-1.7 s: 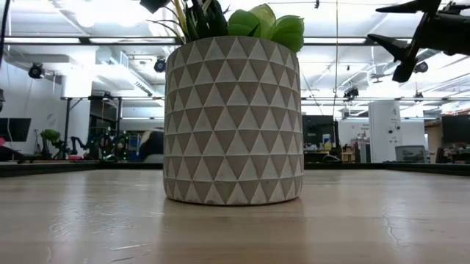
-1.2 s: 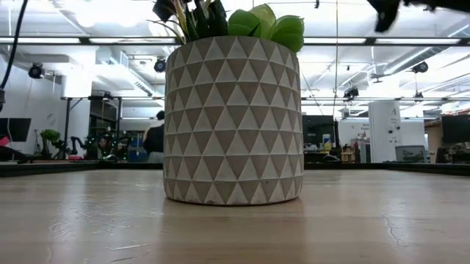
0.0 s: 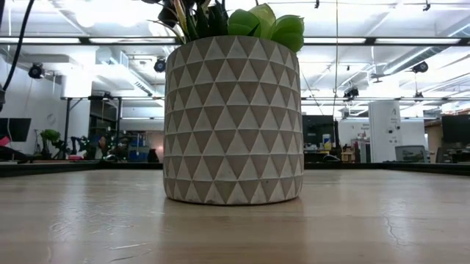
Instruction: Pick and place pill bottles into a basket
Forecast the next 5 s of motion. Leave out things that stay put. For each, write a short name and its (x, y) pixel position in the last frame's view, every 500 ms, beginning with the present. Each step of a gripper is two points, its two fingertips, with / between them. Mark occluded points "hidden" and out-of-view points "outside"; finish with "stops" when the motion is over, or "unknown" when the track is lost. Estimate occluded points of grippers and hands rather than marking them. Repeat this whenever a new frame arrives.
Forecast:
robot's right gripper: outside outside outside outside outside outside outside outside/(238, 5) (228, 46)/(230, 54) (222, 78)/(225, 83) (213, 101)/(215, 104)

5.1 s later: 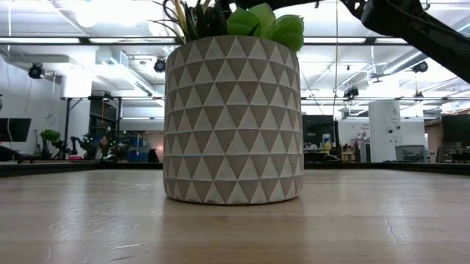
robot's right gripper: (211, 108)/(213, 110) (201, 128)/(204, 128) (204, 135)/(207, 135) (202, 134)/(207, 134) (195, 81)/(202, 90) outside outside outside outside outside outside

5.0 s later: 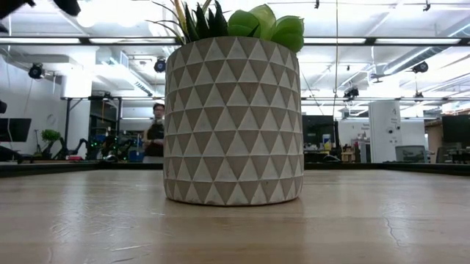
robot's left gripper: outside outside (114, 7)/outside (119, 15)/outside (128, 76)/(117, 60) (131, 89)/(120, 74) (131, 79)/(120, 64) stops
robot's right gripper: outside outside outside outside (370, 52)/(359, 71) (369, 72)/(359, 88) stops

